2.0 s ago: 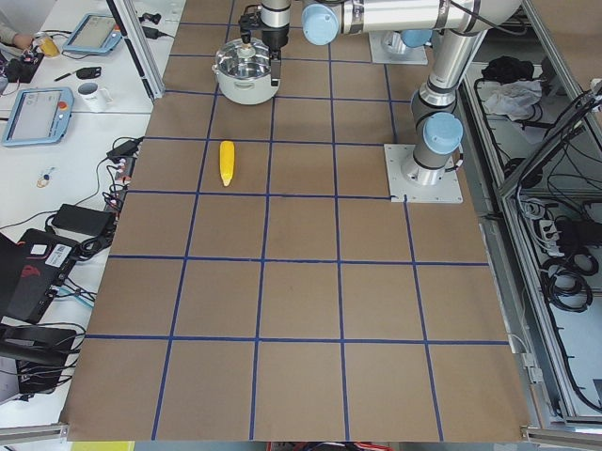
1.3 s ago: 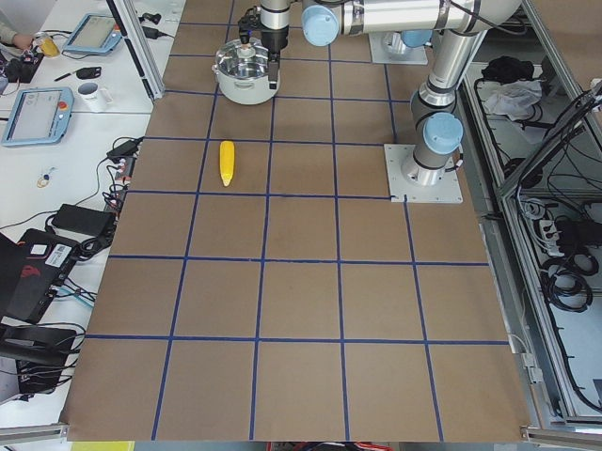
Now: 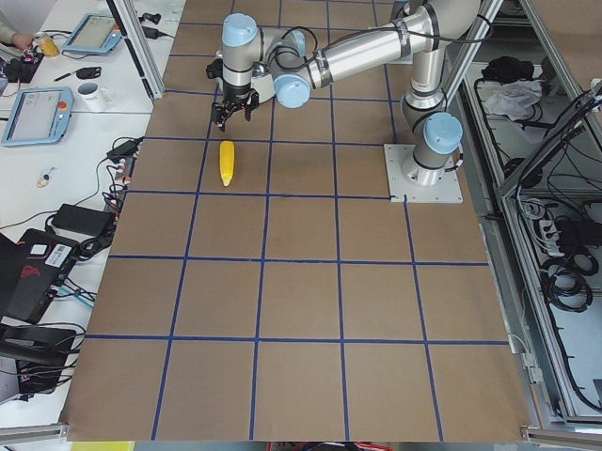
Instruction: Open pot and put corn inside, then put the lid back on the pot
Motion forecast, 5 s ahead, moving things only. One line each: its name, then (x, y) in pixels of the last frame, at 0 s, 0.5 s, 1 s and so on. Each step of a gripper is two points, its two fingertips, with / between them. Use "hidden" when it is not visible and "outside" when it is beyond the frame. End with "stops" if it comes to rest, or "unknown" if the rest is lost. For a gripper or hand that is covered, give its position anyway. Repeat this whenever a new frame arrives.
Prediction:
yellow corn cob: (227, 162) (227, 162) (227, 162) (227, 162) (227, 162) (226, 163) (225, 163) (223, 147) (227, 116) (240, 69) (249, 53)
glass pot lid: (245, 58) (245, 58) (245, 58) (245, 58) (245, 58) (244, 54) (245, 47) (260, 18) (268, 1) hidden hidden
robot's left gripper: (224, 132)/(247, 122) (218, 142)/(243, 135) (216, 148)/(242, 145) (213, 156)/(238, 154) (211, 159)/(235, 157) (213, 163)/(237, 160) (218, 166)/(234, 165) (218, 162)/(230, 161) (218, 116)/(229, 116) (234, 67)/(243, 68) (241, 52)/(250, 53)
robot's right gripper: outside (251, 16)/(254, 4) (241, 49)/(245, 37) (242, 55)/(245, 43) (242, 57)/(244, 46) (243, 56)/(244, 49) (240, 46)/(241, 39) (251, 11)/(252, 4) outside outside outside

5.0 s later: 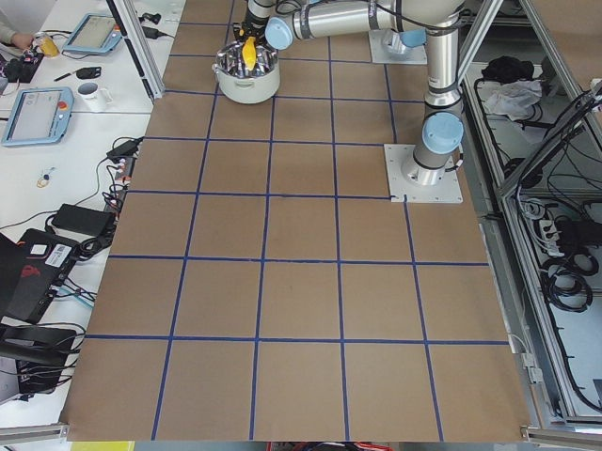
yellow corn cob: (249, 52) (246, 53) (247, 58) (247, 64) (249, 65) stops
robot's left gripper: (242, 52)/(251, 53) (240, 50)/(249, 52) (242, 55)/(250, 56) (239, 60)/(253, 61) (232, 48)/(255, 49) (231, 35)/(254, 34) (220, 62)/(242, 52) (223, 78)/(238, 64) (246, 85)/(250, 66) (264, 95)/(263, 76) (269, 96)/(267, 77)
robot's right gripper: outside outside outside outside outside outside outside outside outside (250, 25)/(251, 18) (245, 43)/(247, 36)

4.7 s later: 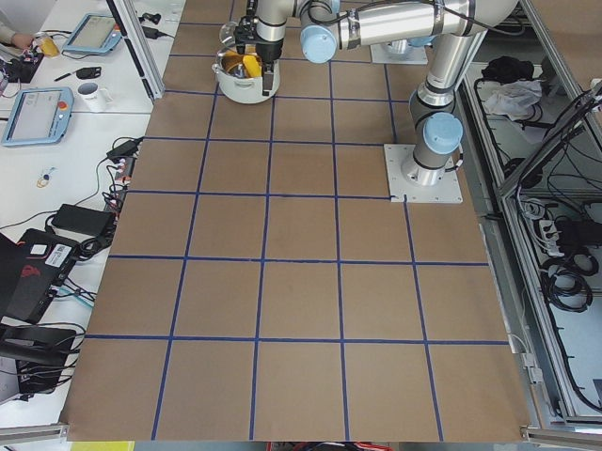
glass pot lid: (250, 36) (249, 44) (247, 53) (246, 56) stops
robot's left gripper: (266, 97)/(264, 77) (275, 96)/(273, 77) (282, 94)/(278, 75) stops
robot's right gripper: (247, 32)/(249, 25) (244, 47)/(247, 40) (244, 52)/(246, 46) stops

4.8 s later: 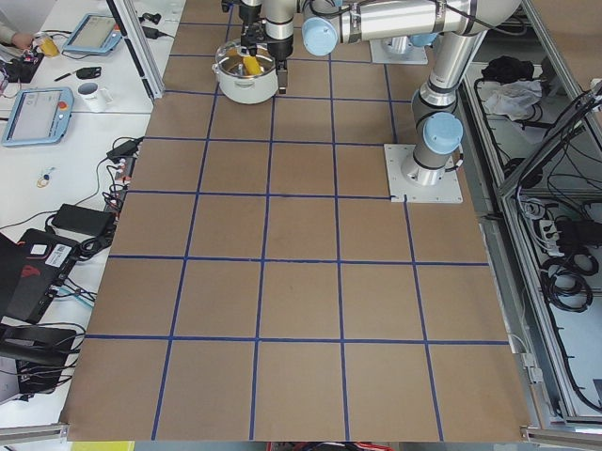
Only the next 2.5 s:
robot's right gripper: (242, 55)/(245, 48) (243, 56)/(245, 49) (243, 58)/(245, 50) (241, 46)/(245, 34) (262, 3)/outside outside

